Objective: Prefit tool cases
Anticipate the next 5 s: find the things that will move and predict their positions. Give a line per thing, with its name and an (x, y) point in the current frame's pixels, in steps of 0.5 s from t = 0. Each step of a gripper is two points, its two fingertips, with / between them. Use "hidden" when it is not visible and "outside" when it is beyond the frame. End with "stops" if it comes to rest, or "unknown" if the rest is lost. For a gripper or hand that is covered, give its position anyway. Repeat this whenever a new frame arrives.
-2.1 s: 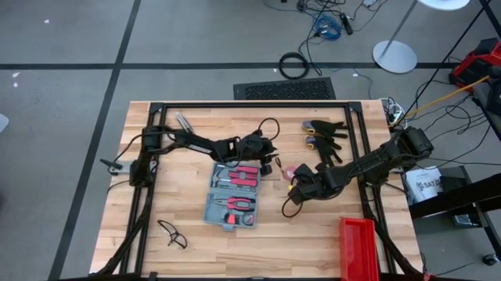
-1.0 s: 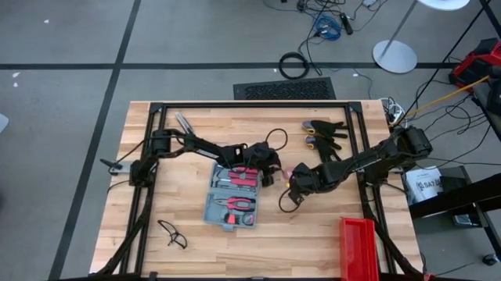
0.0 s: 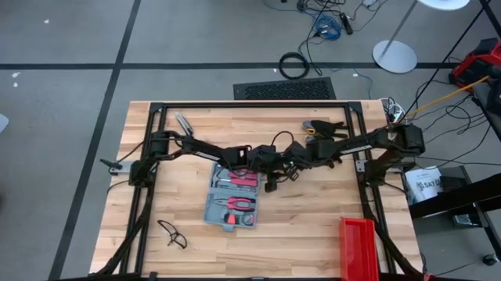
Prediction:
robot's left gripper: (287, 172)/(287, 177) (261, 146)/(261, 152) (240, 139)/(241, 145) (225, 145)/(226, 151) (206, 136)/(207, 143) (203, 137)/(204, 144) (205, 146)/(206, 152) (208, 147)/(209, 154) (208, 147)/(209, 154) (208, 148)/(209, 154) (207, 142)/(208, 148)
robot's right gripper: (296, 161)/(296, 161) (276, 160)/(276, 160) (265, 167)/(267, 164) (270, 170)/(271, 168) (270, 162)/(270, 162) (269, 155)/(269, 155) (265, 166)/(267, 157) (266, 172)/(268, 162) (270, 170)/(270, 170) (269, 156)/(269, 156) (262, 157)/(262, 157)

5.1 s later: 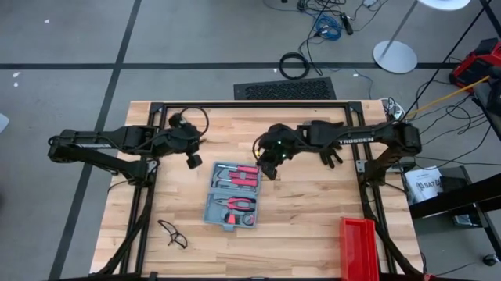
pink tape measure: hidden (225, 199) (218, 213) (222, 218) (219, 214) (212, 207) (210, 205) (208, 204) (208, 205) (210, 212) (212, 218)
robot's left gripper: (204, 135)/(206, 141) (201, 149)/(203, 155) (192, 178)/(192, 185) (192, 186)/(193, 192) (190, 173)/(192, 180) (191, 173)/(193, 179) (189, 187)/(191, 193) (187, 206)/(189, 211) (194, 206)/(196, 211) (200, 196)/(202, 202) (194, 209)/(195, 215)
robot's right gripper: (257, 164)/(257, 164) (225, 194)/(225, 194) (210, 211)/(210, 211) (213, 198)/(213, 198) (230, 213)/(230, 213) (219, 213)/(219, 213) (218, 192)/(218, 192) (214, 185)/(214, 185) (214, 195)/(214, 195) (217, 212)/(217, 212) (218, 207)/(218, 207)

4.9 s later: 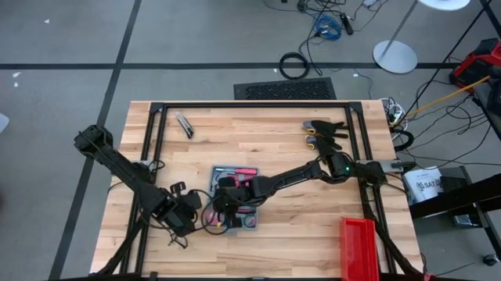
robot's left gripper: (194, 206)/(195, 212) (202, 210)/(203, 216) (207, 209)/(208, 215) (212, 198)/(213, 204) (202, 213)/(203, 219) (208, 214)/(208, 220) (209, 209)/(210, 215) (207, 205)/(208, 211) (207, 207)/(207, 213) (213, 213)/(214, 219) (211, 215)/(212, 220)
robot's right gripper: (218, 207)/(218, 207) (222, 210)/(222, 210) (222, 217)/(222, 217) (218, 222)/(218, 222) (222, 210)/(222, 210) (222, 215)/(222, 215) (221, 224)/(221, 224) (217, 206)/(217, 206) (216, 213)/(216, 213) stops

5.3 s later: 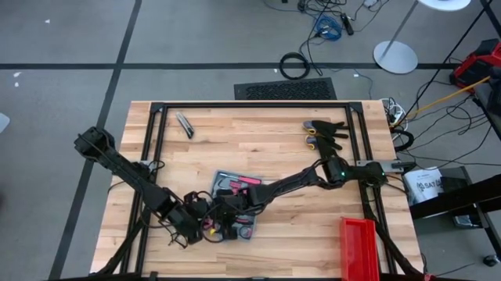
pink tape measure: (209, 222) (209, 222) (205, 222) (202, 220) (202, 221) (201, 220) (202, 221) (203, 221) (204, 222) (208, 224) (206, 209)
robot's left gripper: (210, 216)/(211, 222) (210, 217)/(211, 222) (205, 211)/(206, 217) (200, 201)/(201, 207) (182, 180)/(185, 185) (184, 173)/(187, 178) (184, 173)/(187, 178) (185, 172)/(188, 177) (185, 173)/(189, 177) (181, 189)/(183, 194) (187, 210)/(188, 216)
robot's right gripper: (213, 222)/(213, 222) (213, 219)/(213, 219) (202, 214)/(202, 214) (195, 210)/(195, 210) (196, 216)/(196, 216) (200, 222)/(200, 222) (196, 214)/(196, 214) (202, 220)/(202, 220) (196, 213)/(196, 213) (202, 212)/(202, 212) (223, 195)/(223, 195)

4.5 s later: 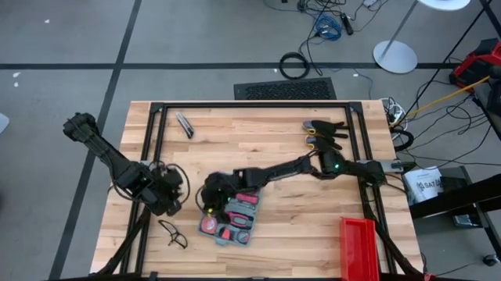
pink tape measure: (208, 224) (206, 209) (209, 191) (217, 178) (219, 180) stops
gray tool case with pink tools: (230, 208) (229, 196) (233, 184) (242, 178) stops
robot's left gripper: (181, 189)/(183, 194) (187, 210)/(188, 216) (192, 198)/(194, 204) (193, 179)/(196, 184) (204, 178)/(207, 182) (209, 180)/(212, 184) (209, 181)/(212, 185) (211, 178)/(214, 182) (207, 181)/(210, 185) (202, 187)/(205, 191) (199, 188)/(202, 191)
robot's right gripper: (202, 212)/(202, 212) (223, 195)/(223, 195) (234, 159)/(234, 159) (243, 163)/(243, 163) (228, 167)/(228, 166) (227, 171)/(226, 167) (222, 178)/(220, 172) (218, 180)/(216, 175) (220, 170)/(219, 165) (224, 176)/(222, 170) (219, 177)/(218, 171)

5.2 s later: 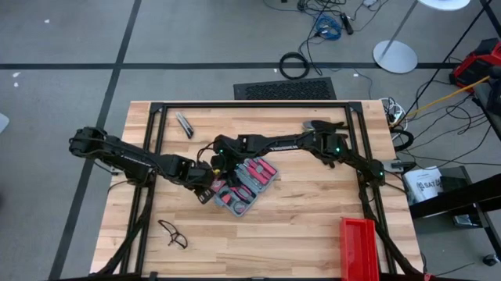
robot's left gripper: (203, 185)/(206, 189) (204, 186)/(207, 189) (199, 183)/(203, 186) (205, 184)/(208, 188) (203, 186)/(207, 190) (205, 185)/(208, 188) (206, 184)/(209, 188) (201, 184)/(204, 188) (202, 165)/(205, 169) (190, 160)/(193, 164) (195, 174)/(199, 178)
robot's right gripper: (217, 180)/(215, 174) (213, 177)/(211, 171) (215, 183)/(213, 179) (217, 169)/(216, 165) (221, 174)/(221, 174) (220, 180)/(220, 180) (215, 181)/(215, 181) (217, 186)/(217, 186) (218, 188)/(218, 188) (223, 174)/(223, 174) (224, 180)/(224, 180)

